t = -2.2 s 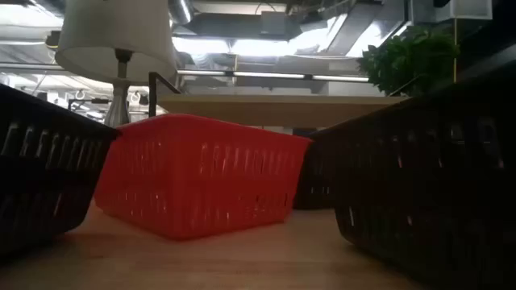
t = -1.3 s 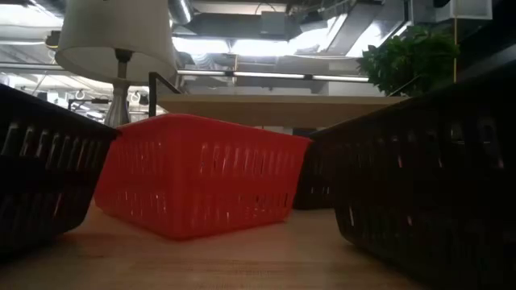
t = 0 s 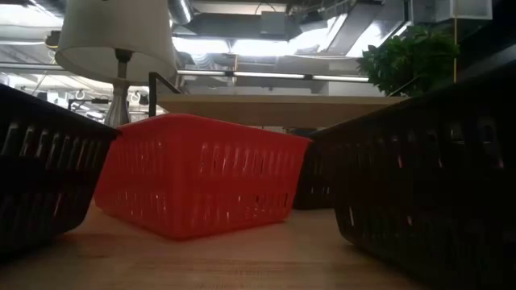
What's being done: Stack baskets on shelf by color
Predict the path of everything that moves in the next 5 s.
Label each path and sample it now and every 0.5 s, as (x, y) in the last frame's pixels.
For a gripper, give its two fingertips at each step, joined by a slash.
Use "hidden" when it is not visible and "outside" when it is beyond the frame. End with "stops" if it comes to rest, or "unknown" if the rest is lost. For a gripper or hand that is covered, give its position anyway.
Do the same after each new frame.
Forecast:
robot's right gripper: outside outside outside (484, 2)/(483, 5) outside outside outside outside outside outside outside

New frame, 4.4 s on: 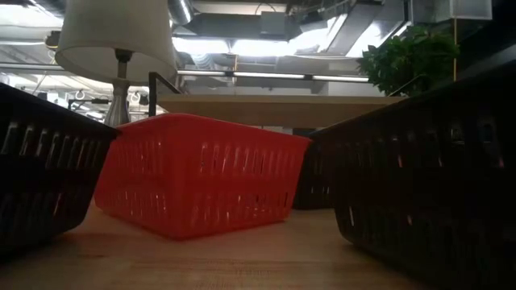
orange plastic basket: hidden hidden hidden hidden hidden hidden hidden hidden (327, 35) (358, 69) (365, 73)
robot's right gripper: outside outside outside outside outside outside outside outside (326, 54)/(326, 54) (358, 65)/(358, 65) (360, 63)/(358, 65)

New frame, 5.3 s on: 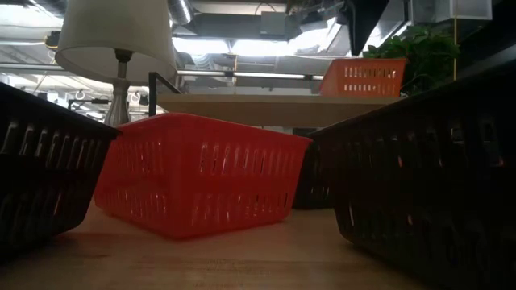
robot's right gripper: (354, 56)/(351, 61) outside outside outside outside outside outside outside outside outside outside

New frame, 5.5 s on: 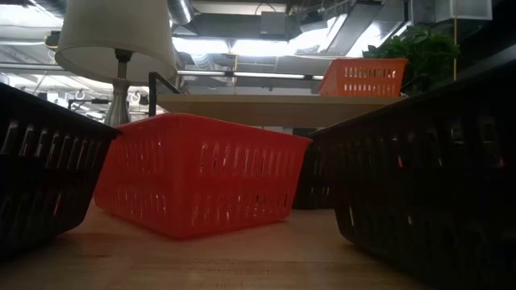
red plastic basket: hidden hidden hidden (279, 7) (283, 27) (280, 42) (276, 49) (281, 68) (281, 77) stops
robot's right gripper: outside outside outside outside (292, 12)/(292, 12) (278, 54)/(278, 54) (276, 48)/(276, 48) (280, 74)/(280, 74) (274, 70)/(277, 74) (265, 14)/(268, 22) outside

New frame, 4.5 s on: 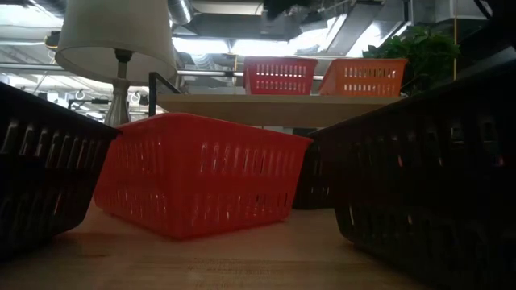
red plastic basket: (281, 77) (281, 77) (281, 77) (281, 77) (285, 77) (290, 77) stops
robot's left gripper: outside outside (231, 25)/(231, 25) (240, 85)/(240, 85) (247, 85)/(247, 85) (253, 80)/(253, 80) (255, 80)/(255, 80) outside outside (60, 38)/(27, 15) (56, 100)/(25, 91)
robot's right gripper: (265, 14)/(268, 22) outside outside outside outside outside outside outside outside outside outside

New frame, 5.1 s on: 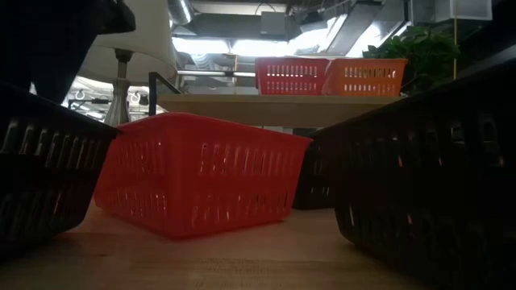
black plastic basket: (34, 169) (34, 169) (34, 169) (29, 168) (10, 98) hidden hidden (221, 31) (214, 47) (207, 63) (201, 77)
robot's left gripper: (59, 104)/(31, 96) (51, 125)/(24, 120) (41, 139)/(14, 136) (24, 146)/outside outside outside outside (223, 59)/(223, 59) (221, 83)/(221, 83) (213, 93)/(213, 92) (220, 79)/(219, 77)

